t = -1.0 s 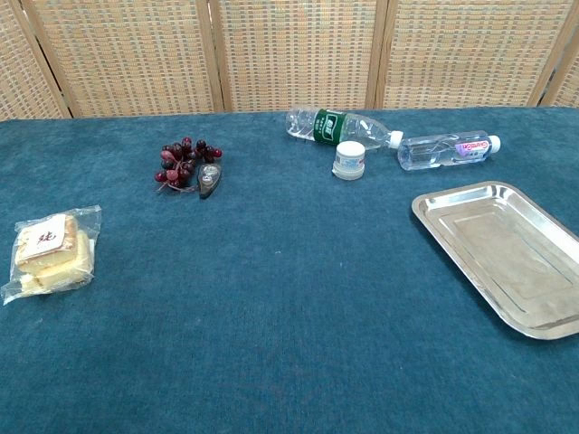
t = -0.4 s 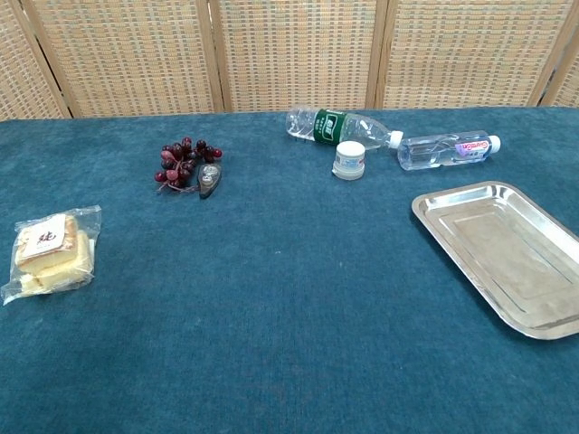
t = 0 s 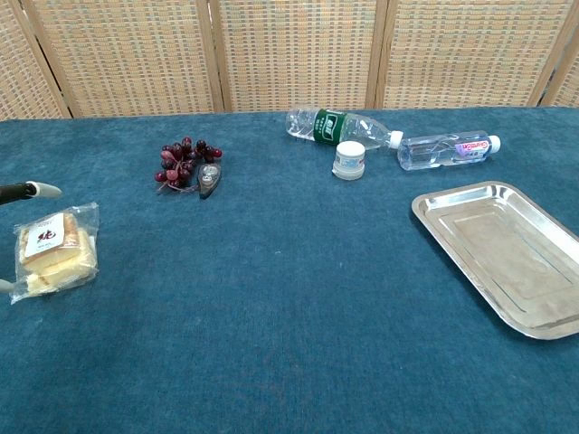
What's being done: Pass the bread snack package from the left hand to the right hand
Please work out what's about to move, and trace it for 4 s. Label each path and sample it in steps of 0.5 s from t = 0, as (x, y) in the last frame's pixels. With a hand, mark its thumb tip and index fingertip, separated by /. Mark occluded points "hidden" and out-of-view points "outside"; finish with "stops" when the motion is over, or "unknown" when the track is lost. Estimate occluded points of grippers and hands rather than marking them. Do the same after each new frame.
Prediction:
bread snack in clear package: (55, 251) (56, 252) (191, 196) (271, 246) (303, 266) (303, 266) (306, 268) (311, 244) (416, 204)
left robot hand: (14, 288)/(61, 193) (35, 258)/(57, 216) (166, 201)/(195, 156) (228, 204)/(274, 127) (73, 163)/(104, 58) outside outside outside outside
right robot hand: outside outside outside outside (577, 172)/(545, 97) (459, 241)/(354, 170) (361, 280)/(238, 250) (335, 256)/(269, 237) (432, 216)/(393, 199)

